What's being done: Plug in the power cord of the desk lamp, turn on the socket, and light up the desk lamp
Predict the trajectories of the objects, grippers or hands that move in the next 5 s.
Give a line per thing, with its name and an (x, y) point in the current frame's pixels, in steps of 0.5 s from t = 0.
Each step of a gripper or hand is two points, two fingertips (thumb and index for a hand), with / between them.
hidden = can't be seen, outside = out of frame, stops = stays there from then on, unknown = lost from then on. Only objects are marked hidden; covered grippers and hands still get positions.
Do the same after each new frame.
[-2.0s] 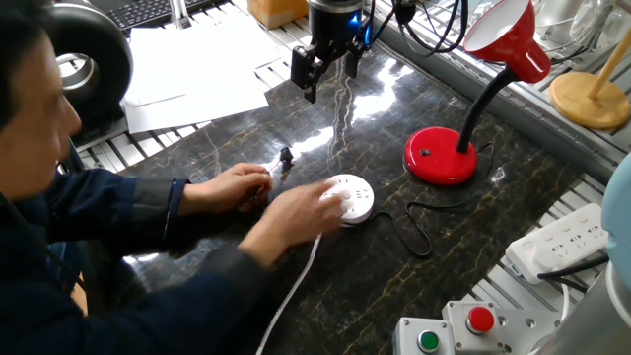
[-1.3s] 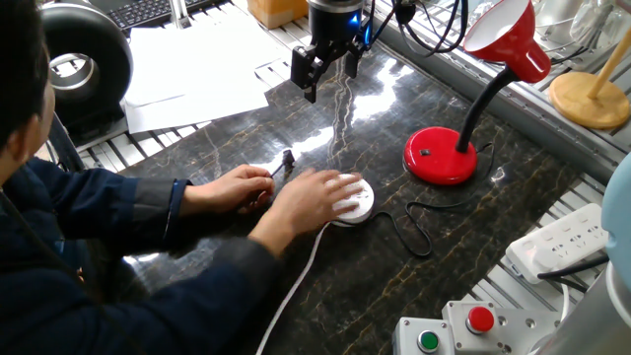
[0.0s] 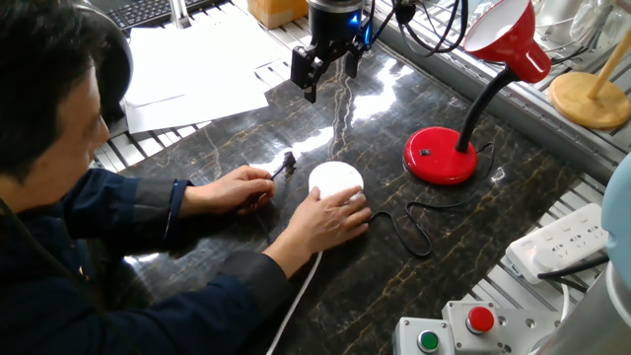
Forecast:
black lamp plug: (289, 160) (290, 160) (295, 165) (289, 154) (280, 168) (286, 171) (299, 149) (290, 146) (276, 164) (291, 159) (312, 162)
hand on the left: (272, 186)/(273, 177) (273, 186)/(273, 177) (268, 184)/(274, 177) (271, 176)/(285, 178) (252, 187)/(256, 178) (250, 198)/(255, 187) (244, 204)/(250, 191) stops
hand on the right: (315, 188)/(360, 189) (298, 173)/(333, 161) (273, 183)/(295, 180) (262, 188)/(273, 189) (258, 204)/(269, 205) (255, 198)/(266, 198) (278, 189)/(292, 187) (289, 197)/(302, 195) (262, 197)/(276, 195) (272, 195)/(287, 194) (276, 197)/(291, 196)
gripper: (330, 92)/(330, 92) (330, 92)/(330, 92) (330, 92)/(330, 92) (330, 92)/(330, 92) (332, 91)/(333, 90) (337, 86)/(338, 85) stops

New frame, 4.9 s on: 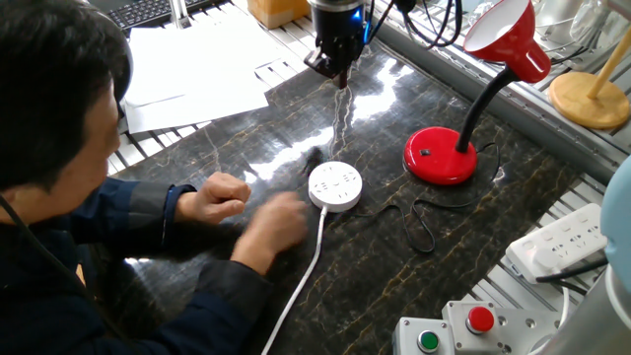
black lamp plug: (314, 159) (304, 177) (281, 180) (290, 180) (315, 166) (295, 175) (281, 178) (282, 172) (273, 175) (279, 172) (290, 174)
hand on the left: (244, 206)/(249, 193) (245, 207)/(249, 194) (242, 205)/(247, 192) (244, 205)/(250, 192) (245, 202)/(249, 189) (252, 188)/(270, 183) (250, 187)/(267, 179) (265, 199)/(273, 194) (266, 199)/(279, 188) (265, 203)/(271, 200) (262, 210)/(267, 202)
hand on the right: (282, 196)/(297, 195) (254, 199)/(268, 198) (246, 201)/(258, 200) (249, 200)/(261, 199) (283, 196)/(298, 194) (262, 194)/(276, 189) (252, 184)/(271, 181) (291, 205)/(305, 205) (286, 206)/(302, 205) (284, 204)/(296, 205) (288, 186)/(300, 188)
gripper: (340, 84)/(340, 84) (324, 96)/(324, 95) (317, 101)/(341, 87) (328, 96)/(328, 95) (313, 96)/(314, 96) (308, 85)/(309, 85) (307, 71)/(308, 71) (308, 66)/(309, 65) (299, 61)/(300, 61) (309, 47)/(309, 47) (301, 34)/(301, 33)

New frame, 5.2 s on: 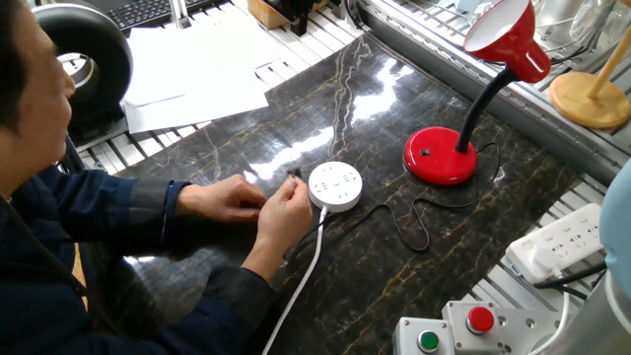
black lamp plug: (294, 175) (279, 117) (334, 123) (274, 122) (271, 145) (261, 139) (268, 124) (298, 120) (290, 118) (283, 111) (281, 106)
hand on the left: (260, 213)/(266, 202) (244, 213)/(251, 198) (246, 213)/(254, 198) (252, 199)/(262, 182) (257, 171)/(267, 153) (254, 159)/(263, 144) (257, 156)/(275, 140) (262, 195)/(269, 182) (257, 203)/(265, 189) stops
hand on the right: (290, 179)/(301, 181) (276, 121)/(288, 119) (290, 121)/(298, 115) (289, 119)/(297, 112) (285, 125)/(295, 121) (278, 125)/(287, 121) (280, 135)/(291, 131) (304, 133)/(314, 129) (297, 121)/(307, 115) (293, 106)/(301, 99) (288, 101)/(295, 94)
gripper: (296, 31)/(296, 31) (292, 32)/(293, 31) (298, 32)/(299, 31) (300, 34)/(301, 34) (297, 35)/(298, 35) (288, 56)/(288, 55) (295, 70)/(296, 69) (283, 89)/(299, 72) (279, 102)/(296, 84) (269, 114)/(285, 97) (269, 118)/(283, 103)

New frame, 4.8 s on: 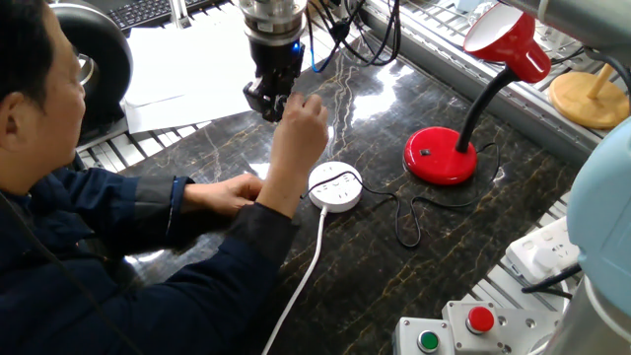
round white power socket: (335, 186) (335, 186) (335, 186) (335, 186) (335, 186) (335, 186) (321, 170) (298, 142) (289, 130) stops
black lamp plug: (281, 106) (281, 106) (280, 105) (277, 104) (285, 108) (293, 112) (304, 117) (319, 122) (323, 120) (315, 111) (299, 105)
hand on the left: (256, 204)/(266, 190) (252, 205)/(264, 190) (251, 205)/(263, 190) (248, 206)/(260, 190) (258, 208)/(268, 196) (268, 210)/(277, 203) (269, 200)/(275, 195) (263, 182)/(267, 178) (263, 180)/(267, 180) (265, 187)/(269, 185) (267, 186)/(274, 184)
hand on the right: (290, 103)/(297, 96) (286, 100)/(293, 93) (284, 97)/(292, 90) (280, 95)/(288, 88) (302, 136)/(314, 130) (324, 178)/(341, 172) (318, 180)/(337, 176) (294, 157)/(312, 154) (278, 175)/(293, 172) (270, 196)/(284, 196) (273, 194)/(286, 193)
gripper: (269, 118)/(284, 101) (269, 119)/(282, 106) (267, 120)/(280, 109) (266, 120)/(277, 111) (270, 118)/(271, 117) (282, 118)/(283, 117) (306, 123)/(307, 122) (320, 131)/(320, 130) (326, 128)/(327, 128) (315, 116)/(316, 116) (300, 111)/(300, 111)

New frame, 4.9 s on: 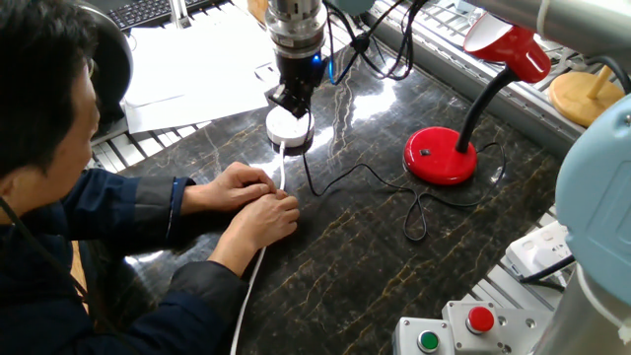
black lamp plug: (301, 106) (294, 101) (287, 96) (285, 96) (289, 101) (291, 107) (293, 111) stops
hand on the left: (267, 188)/(274, 188) (267, 175)/(273, 166) (266, 163)/(272, 143) (267, 156)/(272, 130) (268, 158)/(275, 132) (265, 150)/(267, 131) (263, 143)/(259, 131) (265, 148)/(261, 137) stops
hand on the right: (272, 194)/(286, 193) (274, 193)/(287, 193) (276, 192)/(289, 193) (278, 190)/(289, 192) (279, 186)/(288, 189) (287, 183)/(296, 186) (295, 183)/(304, 186) stops
gripper: (302, 113)/(303, 112) (290, 102)/(291, 101) (282, 94)/(282, 94) (281, 101)/(281, 101) (285, 106)/(286, 106) (289, 114)/(289, 114) (290, 119)/(291, 118) stops

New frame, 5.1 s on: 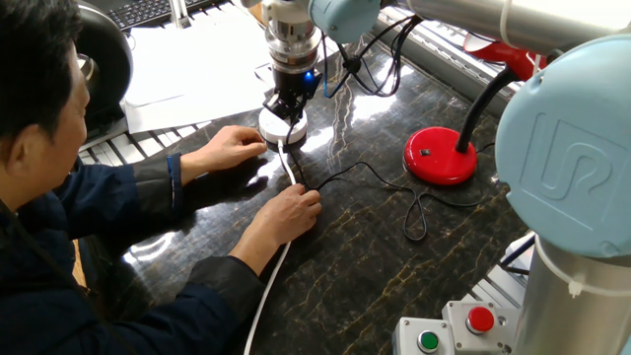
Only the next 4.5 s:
hand on the left: (265, 147)/(261, 136) (264, 145)/(262, 132) (263, 143)/(263, 129) (264, 143)/(264, 128) (263, 147)/(262, 133) (263, 147)/(261, 133) (262, 148)/(260, 133) (262, 147)/(259, 133) (263, 148)/(257, 134) (271, 182)/(266, 168)
gripper: (292, 121)/(292, 120) (291, 120)/(292, 120) (292, 120)/(293, 120) (292, 121)/(293, 121) (291, 123)/(291, 123) (289, 122)/(290, 122) (284, 117)/(285, 116) (278, 117)/(280, 116) (268, 111)/(288, 92) (272, 92)/(272, 92)

